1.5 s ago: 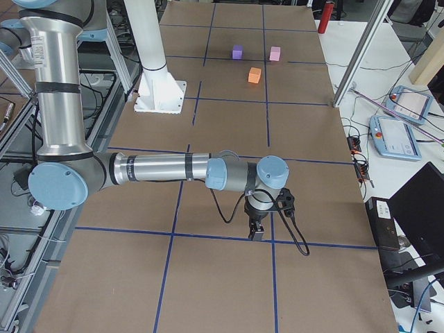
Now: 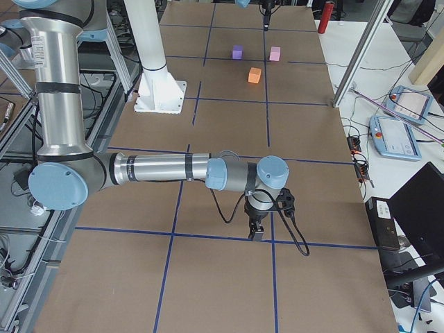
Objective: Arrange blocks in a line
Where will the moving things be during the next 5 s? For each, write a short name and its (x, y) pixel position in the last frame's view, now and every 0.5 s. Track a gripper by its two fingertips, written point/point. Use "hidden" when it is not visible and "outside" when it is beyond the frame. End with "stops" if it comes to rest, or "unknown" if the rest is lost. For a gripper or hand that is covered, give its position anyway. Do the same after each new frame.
orange block: (255, 76) (255, 76) (255, 76) (255, 76) (255, 76) (256, 65) (258, 54) (259, 48) (259, 50) stops
right gripper: (266, 31)/(266, 27) (261, 47)/(262, 42) (257, 62)/(258, 57) (253, 77)/(254, 71) (253, 78)/(255, 73) (255, 68)/(256, 63) (257, 56)/(258, 51) (258, 51)/(259, 46) (260, 49)/(261, 44) (264, 41)/(265, 37) outside

